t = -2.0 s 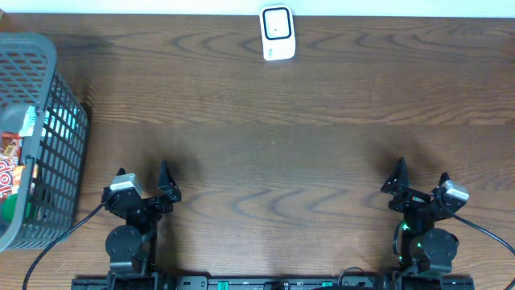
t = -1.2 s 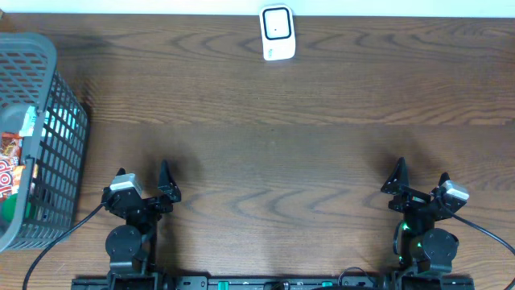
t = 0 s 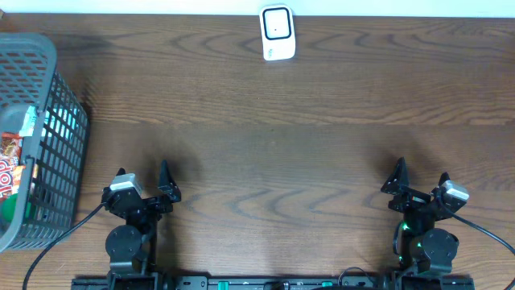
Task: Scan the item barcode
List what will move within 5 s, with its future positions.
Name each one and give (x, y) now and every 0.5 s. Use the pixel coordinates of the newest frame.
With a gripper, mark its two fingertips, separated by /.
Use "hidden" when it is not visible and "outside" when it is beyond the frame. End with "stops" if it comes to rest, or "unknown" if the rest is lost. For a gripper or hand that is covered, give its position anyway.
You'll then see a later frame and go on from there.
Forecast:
robot's left gripper: (124, 169)/(164, 162) (122, 169)/(162, 161) (134, 148)/(178, 153) (120, 116)/(174, 132) outside/(27, 54) outside outside (17, 225)/(26, 184) (16, 237)/(22, 196) (32, 236)/(37, 198) outside

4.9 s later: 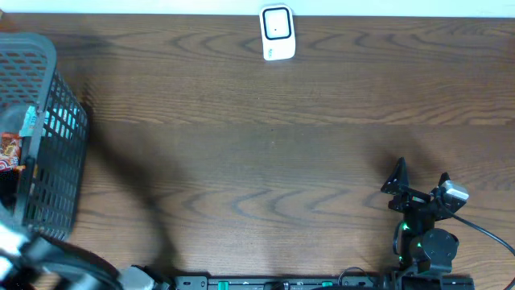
green-lidded white jar: hidden (17, 209) hidden hidden hidden hidden hidden (246, 134) stops
robot's left gripper: (10, 224)/(13, 189) outside (17, 232)/(25, 191) (26, 226)/(32, 201) outside/(2, 164) (23, 108)/(36, 77) (189, 110)/(215, 99) (229, 133)/(252, 128) (227, 142)/(261, 133) (134, 66)/(180, 41) outside

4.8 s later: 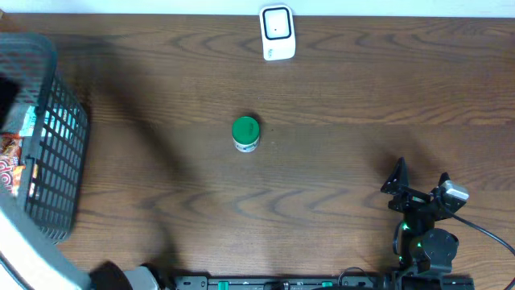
small orange packet: (24, 180) (24, 180) hidden hidden hidden (75, 80) (153, 107) (232, 135) (295, 157) stops
robot's left gripper: outside outside (23, 205)/(26, 168) (32, 195)/(36, 167) outside (103, 105)/(121, 80) (270, 112)/(301, 109) (275, 144)/(302, 143) (276, 145)/(314, 149) (28, 64)/(89, 34) outside

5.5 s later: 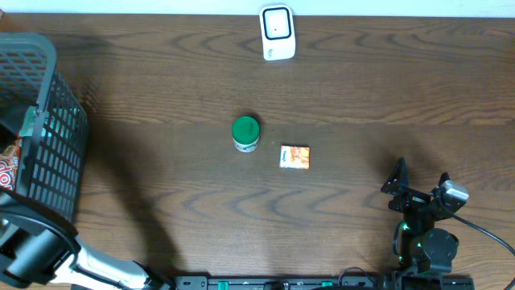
red candy bar: (8, 166) (8, 166) (8, 166) hidden (220, 48) (259, 74) (323, 116) (329, 130) stops
robot's left gripper: outside/(10, 141) outside/(17, 156) (11, 173)/(18, 168) outside (128, 42)/(130, 42) (316, 74)/(318, 74) (320, 124)/(322, 123) (302, 116)/(335, 114) outside outside/(9, 107) (26, 144)/(41, 115)

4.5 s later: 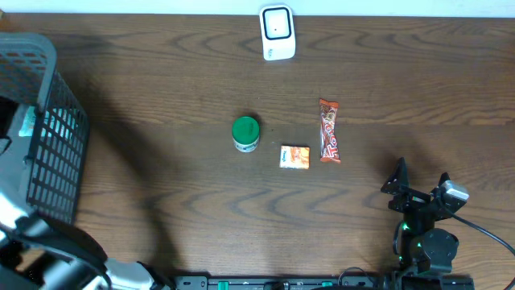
light teal wipes pack: (45, 122) hidden hidden hidden hidden hidden (172, 128) (212, 169) stops
robot's left gripper: outside/(9, 107) (26, 144)/(41, 115) (31, 144)/(45, 116) (39, 132)/(44, 121) (16, 134)/(17, 133) outside (165, 132)/(167, 131) (191, 156)/(207, 151) (116, 40)/(158, 40) (9, 83)/(80, 78) outside/(73, 231)

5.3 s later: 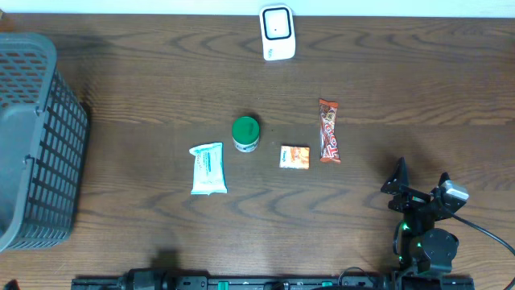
robot's left gripper: (14, 275)/(99, 279) outside outside (8, 283)/(98, 287) (13, 271)/(95, 266) (12, 268)/(94, 267) (30, 245)/(105, 246) (28, 245)/(102, 244) (28, 245)/(103, 244) (31, 245)/(104, 244) (33, 244)/(106, 243)
robot's right gripper: (403, 159)/(442, 174) (397, 155)/(437, 163) (357, 138)/(393, 137) (222, 103)/(264, 91) (231, 83)/(262, 113) (232, 106)/(256, 136) (221, 88)/(245, 124) (230, 116)/(253, 145) (232, 127)/(255, 153) (231, 129)/(260, 150) (233, 136)/(254, 153)

